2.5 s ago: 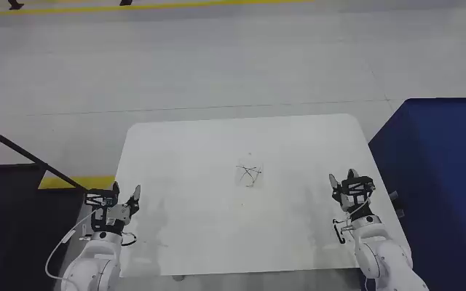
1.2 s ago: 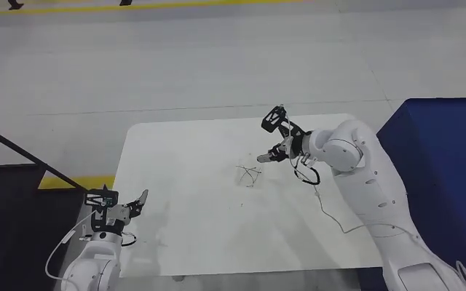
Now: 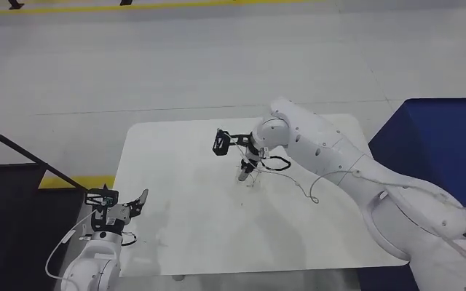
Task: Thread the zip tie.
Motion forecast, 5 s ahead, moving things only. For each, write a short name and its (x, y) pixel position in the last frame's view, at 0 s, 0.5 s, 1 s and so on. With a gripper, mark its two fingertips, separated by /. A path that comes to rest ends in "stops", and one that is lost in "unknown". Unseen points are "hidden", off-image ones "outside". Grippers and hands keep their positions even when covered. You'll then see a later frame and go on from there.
robot's right gripper: (241, 182)/(248, 147) (243, 180)/(246, 163) (248, 180)/(248, 171) (248, 176)/(247, 168) (243, 173)/(243, 172) (239, 173)/(239, 172) (239, 173)/(239, 172) (243, 172)/(242, 172) (248, 173)/(247, 169) stops

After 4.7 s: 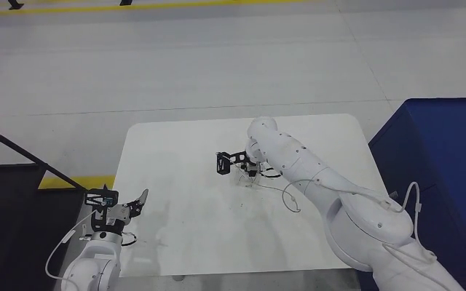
black zip tie: (248, 169) (248, 169) (247, 169) (246, 170) (245, 171) (242, 172) stops
robot's right gripper: (248, 174)/(248, 170) (247, 175)/(247, 170) (244, 175)/(244, 175) (242, 171)/(242, 166) (242, 173)/(242, 168) (241, 174)/(241, 174) (237, 173)/(237, 173) (239, 181)/(240, 171) stops

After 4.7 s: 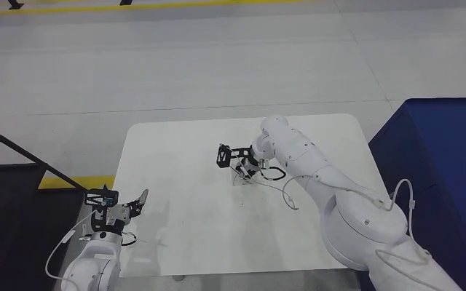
black zip tie: (239, 172) (239, 172) (239, 172) (239, 172) (239, 172) (239, 172) (239, 175) (236, 178) (229, 177) (221, 175) (219, 170)
robot's right gripper: (241, 179)/(241, 174) (238, 180)/(238, 174) (238, 180)/(238, 174) (243, 175)/(243, 175) (240, 173)/(240, 173) (238, 181)/(239, 172) (239, 184)/(240, 174) (239, 180)/(239, 180) (233, 178)/(233, 178) (223, 179)/(223, 179) (220, 174)/(220, 173)

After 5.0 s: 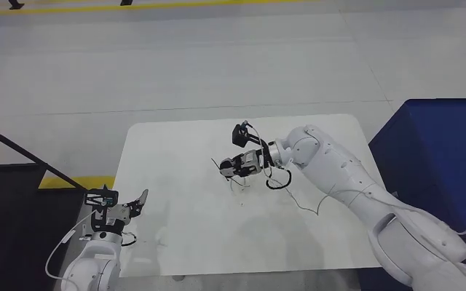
black zip tie: (219, 170) (217, 171) (196, 186) (175, 201) (183, 198) (199, 190) (214, 183) (215, 186) (194, 256) (194, 160) (181, 175)
robot's right gripper: (220, 174)/(220, 173) (217, 176)/(217, 176) (199, 182)/(199, 181) (176, 210)/(176, 210) (183, 209)/(182, 209) outside (185, 225)/(184, 225) (231, 185)/(230, 185) outside (184, 161)/(184, 160) (176, 182)/(176, 182)

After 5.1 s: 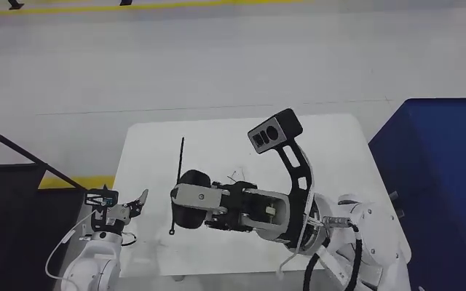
black zip tie: (177, 186) (205, 159) (203, 143) (212, 135) (261, 150) (258, 154) (251, 164) (232, 182) (217, 187) (211, 187) (208, 189)
robot's left gripper: (104, 185)/(151, 190) (104, 185)/(151, 190) (104, 185)/(151, 190) (104, 185)/(151, 190) (105, 185)/(151, 190) (153, 211)/(170, 215) (170, 213)/(165, 209) (189, 216)/(172, 205) (204, 205)/(176, 194) (204, 208)/(195, 204) (211, 213)/(203, 209)
robot's right gripper: (173, 193)/(173, 193) (209, 168)/(208, 167) (199, 150)/(198, 150) (207, 140)/(207, 141) (257, 151)/(257, 151) (257, 151)/(257, 151) (249, 165)/(249, 165) (232, 185)/(232, 185) (211, 191)/(211, 191) (208, 190)/(208, 190) (206, 192)/(206, 192)

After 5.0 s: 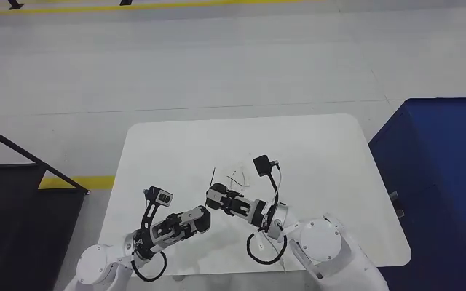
black zip tie: (208, 189) (207, 189) (205, 190) (205, 198) (209, 233) (214, 243) (216, 248) (216, 249) (218, 248) (226, 240) (233, 231)
robot's left gripper: (211, 213)/(203, 209) (211, 209)/(207, 207) (207, 204)/(207, 204) (202, 201)/(202, 201) (203, 240)/(203, 240) (212, 261)/(212, 261) (212, 254)/(212, 254) (209, 258)/(209, 258) (210, 259)/(210, 259) (206, 254)/(189, 234) (204, 257)/(178, 227)
robot's right gripper: (206, 192)/(206, 192) (205, 193)/(206, 193) (206, 194)/(206, 194) (207, 190)/(214, 192) (243, 191)/(247, 215) (221, 218)/(230, 240) (215, 237)/(217, 241) (212, 243)/(213, 245) (211, 249)/(211, 249) (226, 234)/(226, 234) (228, 227)/(228, 227)

